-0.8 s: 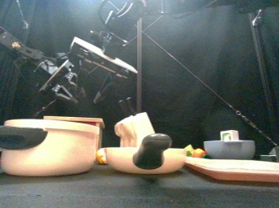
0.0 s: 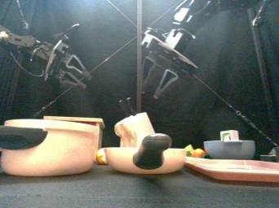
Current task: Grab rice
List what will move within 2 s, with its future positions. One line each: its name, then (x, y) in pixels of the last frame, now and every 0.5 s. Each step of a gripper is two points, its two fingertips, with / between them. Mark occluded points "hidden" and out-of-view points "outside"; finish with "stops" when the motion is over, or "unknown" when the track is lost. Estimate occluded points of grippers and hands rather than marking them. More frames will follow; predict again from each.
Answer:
left gripper: (91, 78)/(85, 87) (90, 69)/(89, 79) (84, 74)/(84, 83) (80, 78)/(81, 86) (79, 79)/(80, 87)
right gripper: (143, 92)/(156, 98) (160, 100)/(169, 107) (148, 123)/(156, 129) (143, 143)/(150, 147) (139, 151)/(148, 154)

